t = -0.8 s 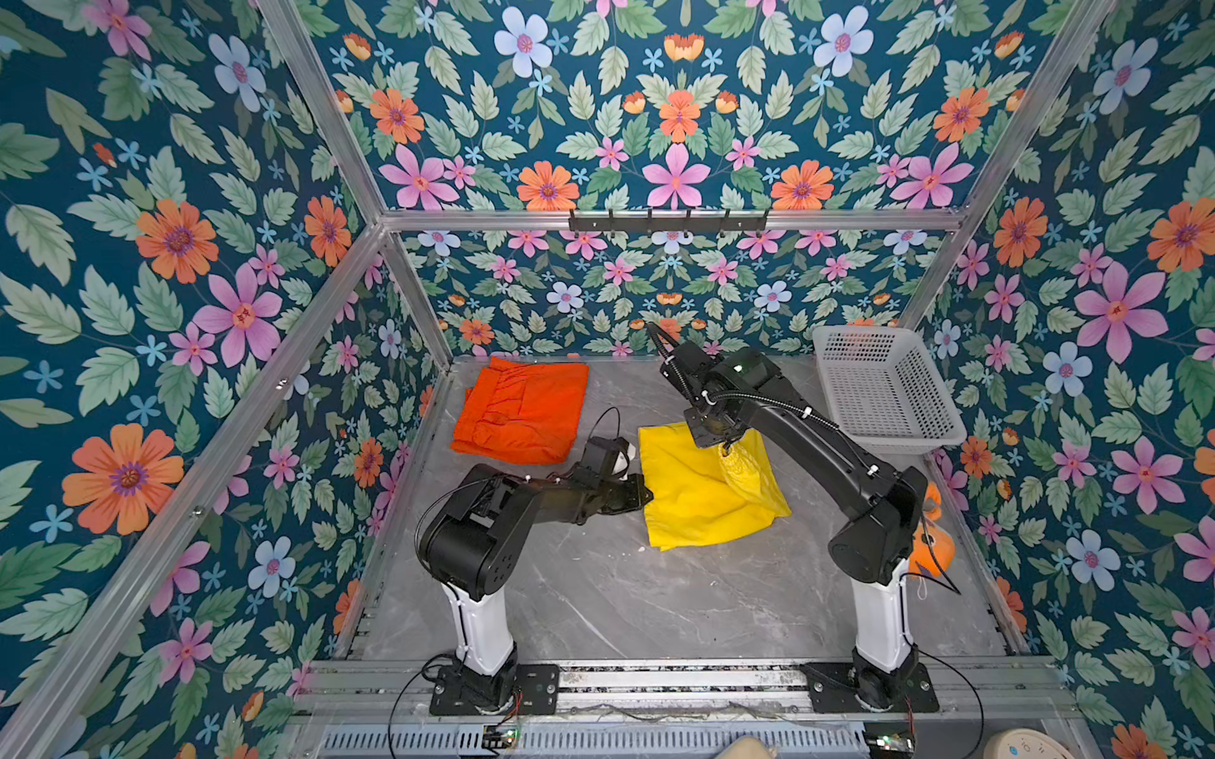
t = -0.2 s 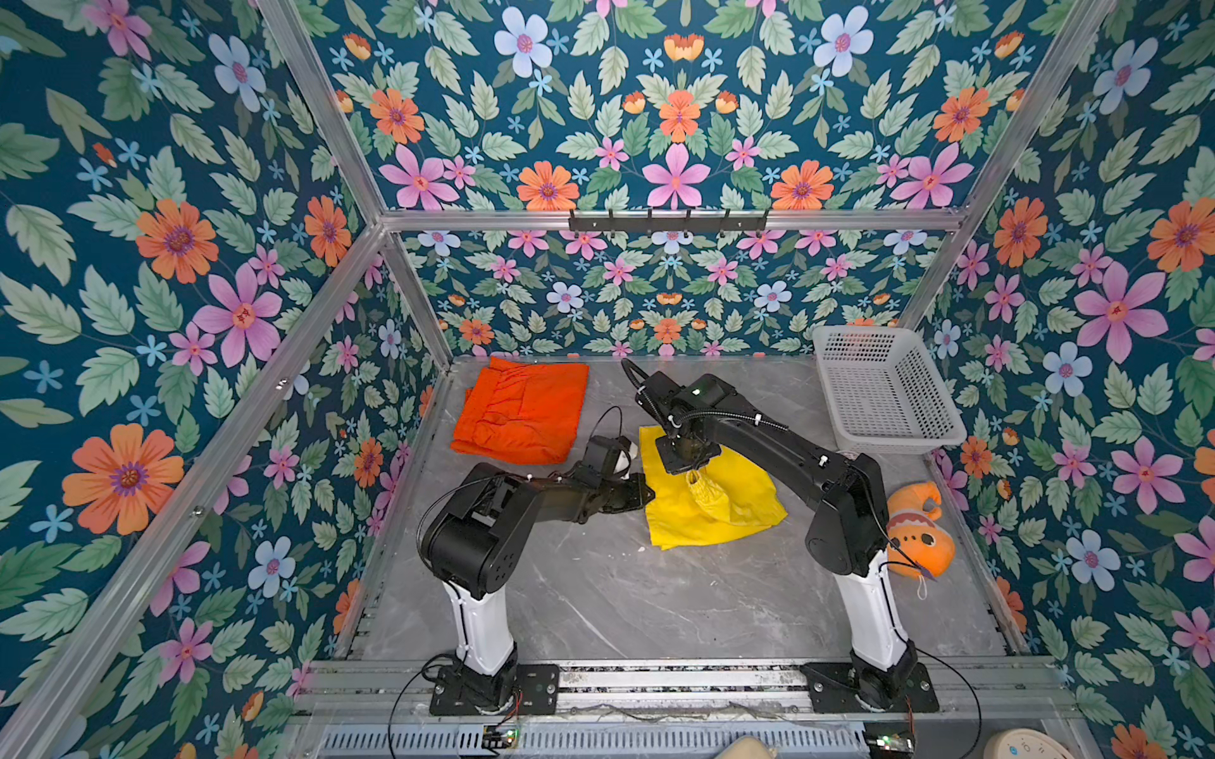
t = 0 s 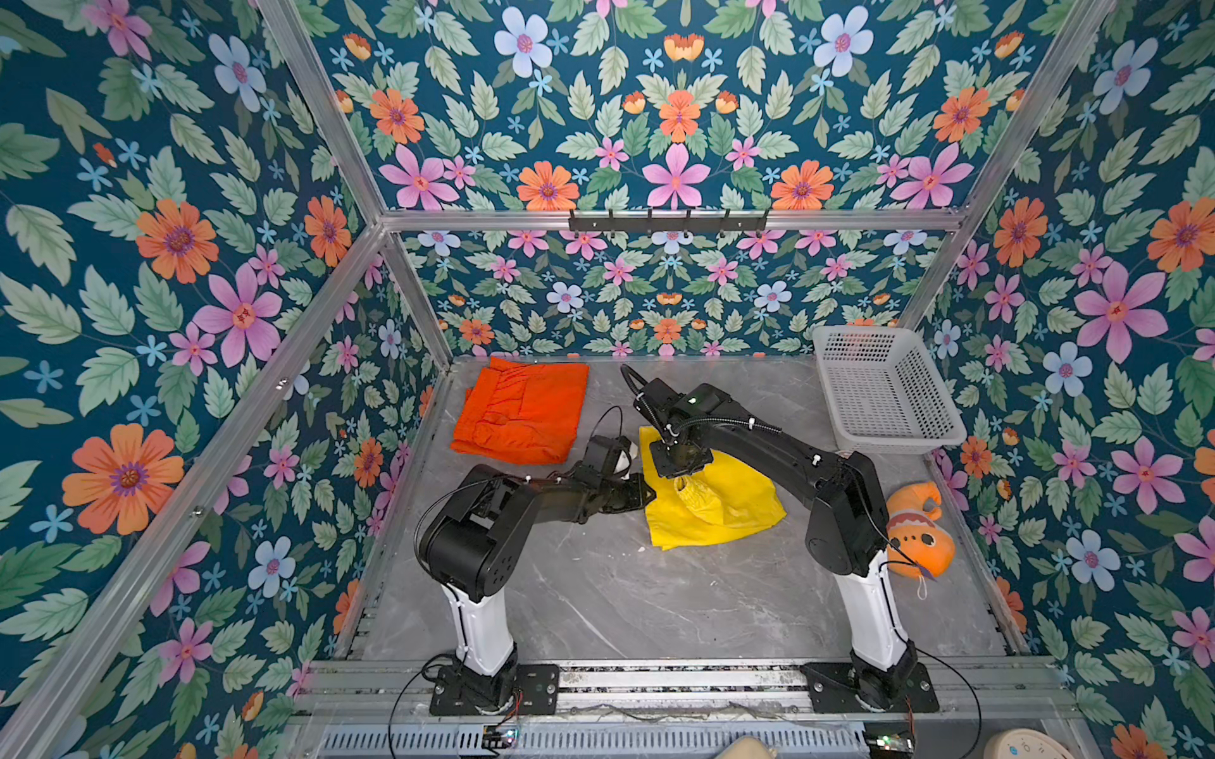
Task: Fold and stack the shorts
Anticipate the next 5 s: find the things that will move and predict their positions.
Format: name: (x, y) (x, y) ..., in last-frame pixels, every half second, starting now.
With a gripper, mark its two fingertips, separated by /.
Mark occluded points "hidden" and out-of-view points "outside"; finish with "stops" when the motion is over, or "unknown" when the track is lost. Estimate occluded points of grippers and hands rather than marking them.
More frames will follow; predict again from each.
yellow shorts: (708, 488) (706, 486) (708, 482) (708, 482) (708, 482) (709, 478) (669, 450) (602, 406) (534, 362) (518, 378) (520, 401)
robot's left gripper: (649, 496)/(653, 495) (612, 490)/(634, 484) (627, 502)/(650, 493) (644, 510)/(666, 501) (654, 508)/(668, 502) (665, 500)/(666, 500) (647, 456)/(649, 456) (557, 394)/(560, 394) (489, 360)/(492, 360) (468, 369)/(470, 368) (461, 401)/(477, 393)
robot's right gripper: (671, 471)/(683, 468) (647, 455)/(676, 452) (739, 453)/(765, 465) (746, 469)/(773, 482) (744, 484)/(759, 493) (750, 487)/(752, 489) (731, 459)/(732, 460) (656, 408)/(657, 408) (582, 361)/(583, 361) (560, 381)/(560, 381) (563, 409)/(563, 409)

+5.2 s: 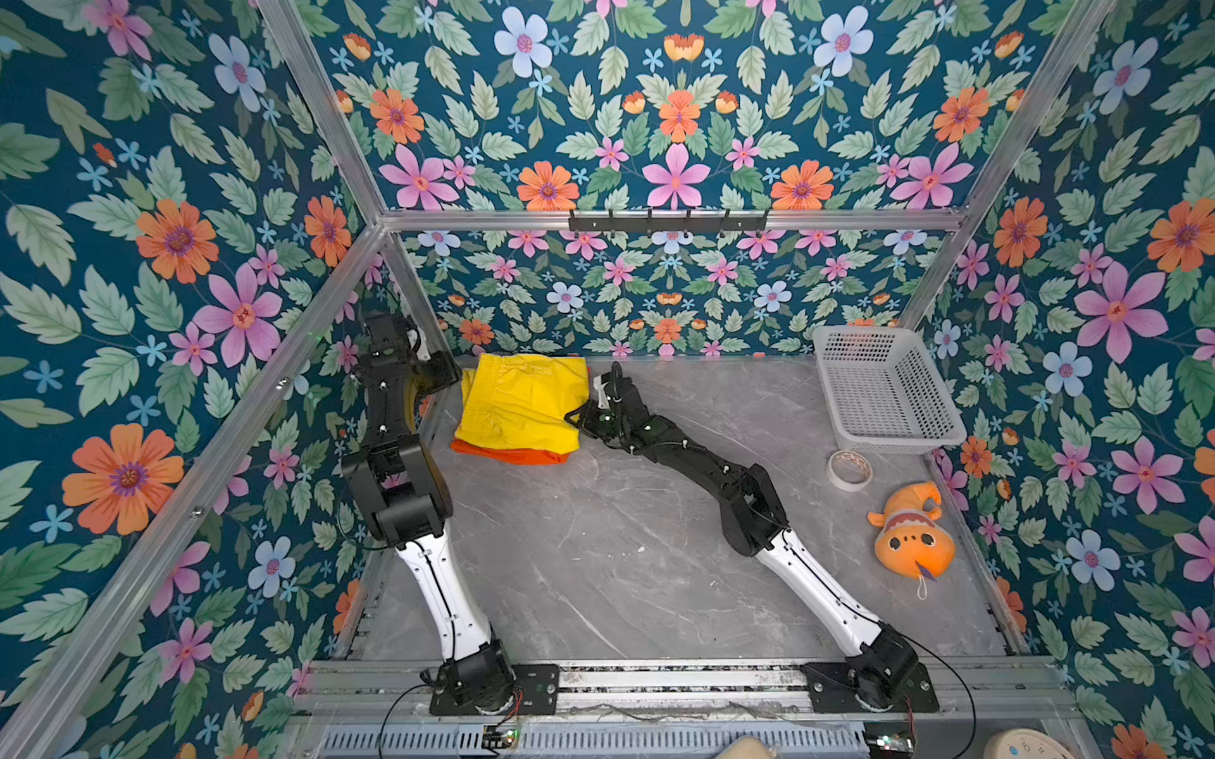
robot's left gripper: (437, 382)/(461, 371) (492, 369)/(512, 364) (492, 394)/(510, 387) (479, 374)/(502, 365) (466, 391)/(511, 379) (482, 466)/(529, 457) (481, 475)/(527, 468) (465, 467)/(511, 455) stops
robot's right gripper: (565, 415)/(568, 417) (564, 411)/(566, 413) (563, 419)/(565, 420) (570, 415)/(583, 420) (618, 369)/(658, 368) (771, 429)/(819, 430) (829, 474)/(876, 482) (824, 469)/(869, 474) (803, 475)/(843, 477) stops

